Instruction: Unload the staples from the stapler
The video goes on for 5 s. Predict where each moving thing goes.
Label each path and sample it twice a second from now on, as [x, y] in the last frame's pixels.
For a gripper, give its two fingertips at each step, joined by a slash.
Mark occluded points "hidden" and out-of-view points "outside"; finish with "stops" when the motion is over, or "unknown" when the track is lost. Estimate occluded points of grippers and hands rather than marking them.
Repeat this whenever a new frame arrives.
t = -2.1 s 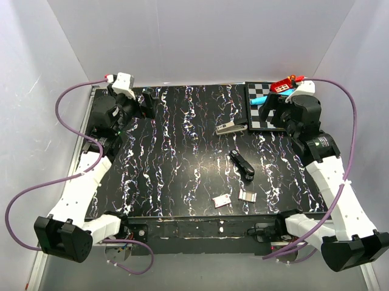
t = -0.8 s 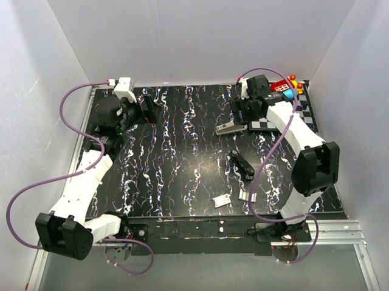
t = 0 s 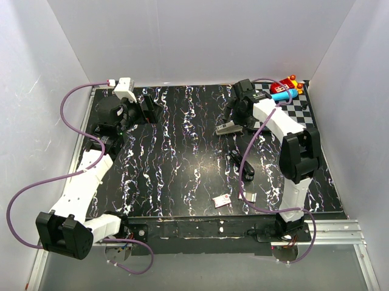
beige stapler: [232, 127] [232, 127] [232, 127] [231, 127] [231, 126] [220, 126] [198, 129] [174, 134] [168, 142] stops
robot's left gripper: [142, 107]/[162, 107] [144, 107]/[164, 108] [145, 108]/[165, 109] [146, 109]/[166, 110] [147, 110]/[166, 110] [147, 110]/[166, 110] [144, 110]/[164, 110] [135, 107]/[156, 107] stops
robot's right gripper: [226, 123]/[243, 129] [225, 119]/[239, 131] [224, 119]/[235, 131] [225, 123]/[233, 132] [227, 125]/[230, 129] [221, 126]/[225, 129] [196, 127]/[200, 130] [171, 136]/[176, 138] [165, 143]/[170, 145] [163, 142]/[170, 144] [166, 132]/[179, 135]

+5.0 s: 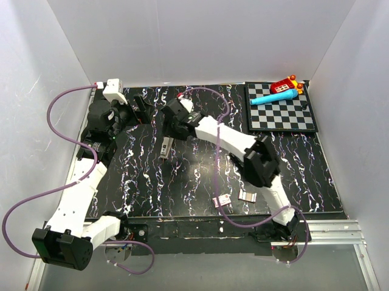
black stapler: [242, 165] [242, 165] [242, 165] [242, 165] [242, 165] [242, 165] [234, 151] [219, 143] [211, 146] [204, 147] [204, 147]
robot's left gripper: [132, 107]/[154, 106] [134, 107]/[155, 107] [141, 107]/[161, 108] [155, 114]/[173, 117] [156, 117]/[174, 120] [156, 118]/[173, 121] [156, 118]/[173, 121] [157, 118]/[174, 122] stops
robot's right gripper: [165, 134]/[177, 137] [216, 132]/[231, 132] [239, 157]/[256, 152] [238, 161]/[255, 157] [237, 166]/[251, 163] [241, 167]/[247, 166] [233, 152]/[239, 150] [221, 144]/[224, 140] [215, 147]/[217, 142] [208, 147]/[209, 143] [206, 145]/[208, 138]

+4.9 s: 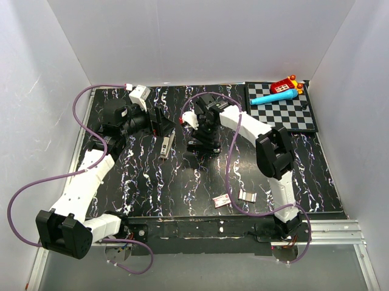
black stapler: [204, 147] [204, 147] [204, 147] [204, 147] [204, 147] [204, 147] [204, 147] [204, 147] [205, 140] [203, 147] [200, 158]
robot's left gripper: [159, 118]/[176, 124] [169, 121]/[182, 131] [197, 130]/[205, 148] [206, 129]/[209, 148] [212, 131]/[213, 150] [217, 135]/[217, 153] [216, 140]/[216, 149] [216, 142]/[216, 147] [215, 137]/[215, 142] [213, 138]/[214, 143] [210, 147]/[210, 152]
robot's right gripper: [206, 146]/[208, 138] [212, 131]/[219, 122] [225, 142]/[242, 135] [232, 158]/[248, 153] [231, 164]/[246, 159] [229, 165]/[243, 159] [228, 167]/[242, 161] [228, 168]/[242, 162] [231, 162]/[245, 155] [232, 154]/[243, 144] [220, 156]/[226, 143]

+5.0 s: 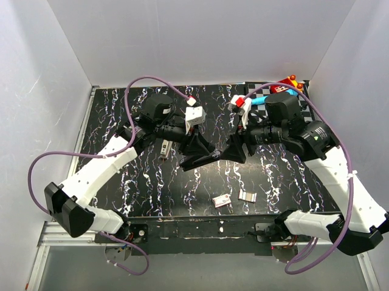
black stapler: [200, 158] [198, 168] [199, 167] [199, 166] [197, 169] [195, 171] [195, 170] [194, 169] [194, 164] [195, 158] [193, 153]
robot's left gripper: [210, 147]/[210, 153] [208, 156]/[208, 161] [208, 155]/[208, 160] [207, 153]/[207, 159] [207, 156]/[206, 162] [207, 159]/[206, 165] [201, 155]/[201, 162] [202, 155]/[202, 161] [203, 151]/[203, 157] [201, 143]/[203, 149] [197, 136]/[200, 141]
robot's right gripper: [219, 156]/[226, 143] [214, 165]/[217, 149] [207, 166]/[209, 155] [207, 163]/[208, 156] [208, 164]/[208, 162] [208, 168]/[208, 165] [212, 177]/[213, 174] [210, 174]/[211, 171] [212, 171]/[214, 164] [214, 160]/[216, 155] [207, 137]/[207, 137]

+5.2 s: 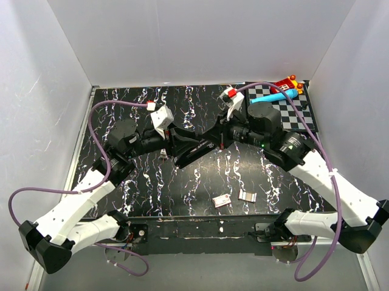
black stapler: [193, 151] [190, 148] [187, 144] [186, 139] [188, 139] [190, 138] [190, 135] [189, 130] [181, 126] [176, 124] [174, 123]
robot's left gripper: [196, 134]/[199, 140] [190, 131]/[194, 136] [188, 125]/[192, 130] [187, 113]/[192, 117] [193, 109]/[197, 113] [199, 105]/[204, 107] [202, 101]/[207, 103] [197, 98]/[202, 101] [181, 97]/[186, 100] [175, 96]/[180, 100] [172, 94]/[178, 97]
robot's right gripper: [202, 135]/[202, 135] [200, 134]/[200, 134] [198, 140]/[198, 140] [197, 149]/[197, 149] [188, 146]/[188, 146] [185, 152]/[185, 152] [183, 151]/[183, 151] [190, 146]/[190, 146] [203, 143]/[203, 143] [199, 163]/[199, 163] [180, 169]/[180, 169]

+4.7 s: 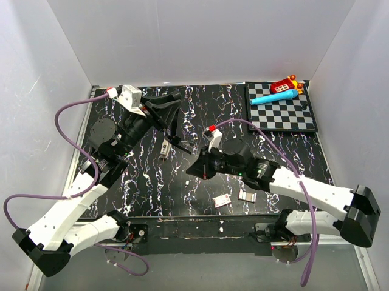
black stapler: [175, 124] [174, 122] [176, 128] [180, 134] [184, 139] [190, 153] [192, 163] [192, 166] [192, 163] [195, 163] [198, 162]
robot's left gripper: [174, 96]/[179, 99] [170, 93]/[176, 96] [167, 100]/[172, 102] [173, 111]/[178, 113] [181, 119]/[185, 122] [191, 132]/[193, 137] [196, 147]/[196, 153] [197, 151]/[196, 158] [200, 149]/[199, 156] stops
robot's right gripper: [187, 170]/[187, 170] [182, 159]/[182, 159] [192, 149]/[192, 149] [192, 140]/[192, 140] [196, 138]/[196, 138] [210, 150]/[210, 150] [207, 173]/[207, 173] [203, 172]/[203, 172] [195, 166]/[195, 166] [197, 169]/[197, 169] [202, 168]/[202, 168]

